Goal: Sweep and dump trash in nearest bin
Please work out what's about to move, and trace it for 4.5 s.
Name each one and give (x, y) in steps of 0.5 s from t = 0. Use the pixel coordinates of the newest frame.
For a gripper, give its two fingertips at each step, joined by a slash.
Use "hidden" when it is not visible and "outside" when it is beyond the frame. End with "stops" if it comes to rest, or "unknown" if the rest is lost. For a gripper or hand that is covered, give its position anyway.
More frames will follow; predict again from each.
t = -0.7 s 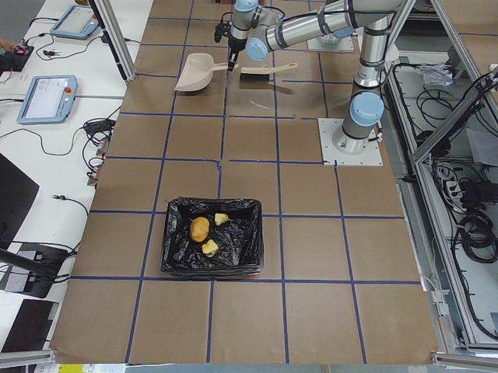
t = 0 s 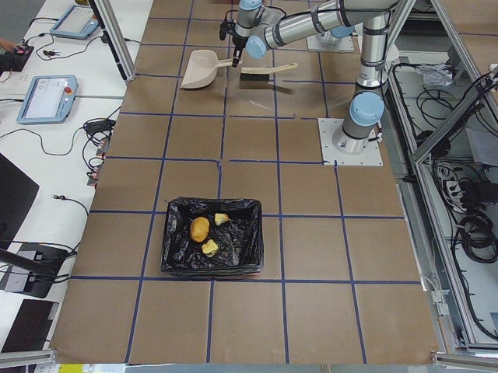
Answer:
robot's left gripper: (234, 67)/(235, 63) (235, 66)/(236, 62) (232, 67)/(234, 59) (229, 73)/(230, 60) (239, 74)/(240, 60) (233, 60)/(234, 44) (236, 54)/(238, 37) (236, 56)/(238, 42) stops
robot's right gripper: outside outside (218, 1)/outside (218, 1)/outside (218, 1)/outside (218, 1)/outside (219, 2)/outside outside outside outside

